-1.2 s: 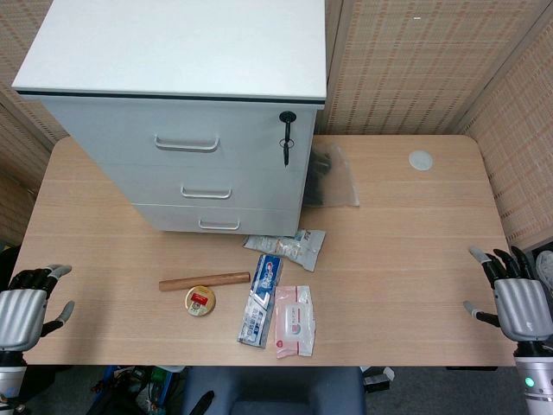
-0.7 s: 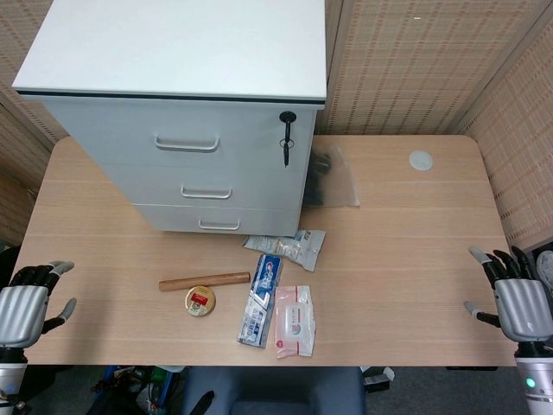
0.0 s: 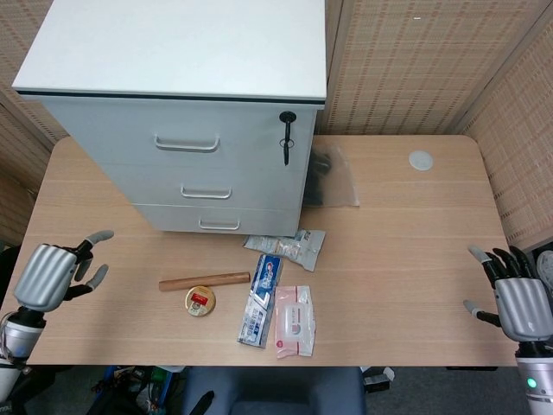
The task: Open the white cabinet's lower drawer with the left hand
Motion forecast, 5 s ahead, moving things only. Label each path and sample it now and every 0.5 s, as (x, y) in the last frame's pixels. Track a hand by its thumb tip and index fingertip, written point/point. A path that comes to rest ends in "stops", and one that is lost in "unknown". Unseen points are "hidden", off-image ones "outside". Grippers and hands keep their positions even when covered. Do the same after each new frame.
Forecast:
white cabinet drawer: (208, 188) (208, 188) (208, 188) (208, 188) (207, 189) (206, 191) (205, 196) (203, 200) (202, 205) (201, 209) (199, 214)
left robot hand: (106, 265)/(113, 233) (150, 239)/(175, 217) (177, 223)/(201, 198) (181, 217)/(205, 193) (181, 217)/(206, 194) (181, 218)/(205, 198) (176, 228)/(201, 207) (173, 238)/(200, 217) (171, 249)/(199, 229) (167, 259)/(196, 237) (163, 269)/(192, 248)
right robot hand: (465, 302)/(469, 247) (464, 301)/(468, 246) (468, 302)/(473, 248) (471, 303)/(477, 249) stops

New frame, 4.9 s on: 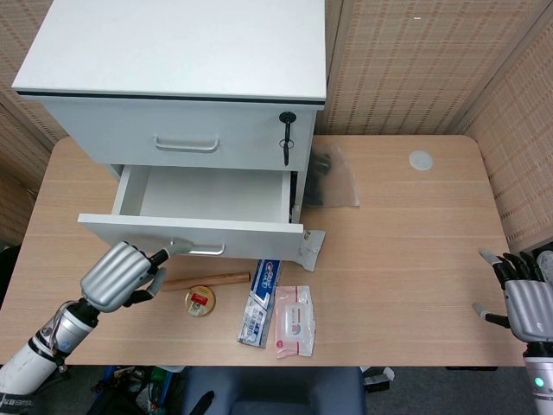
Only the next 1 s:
left robot hand: (163, 268)/(193, 246) (160, 278)/(189, 256) (137, 283)/(162, 268)

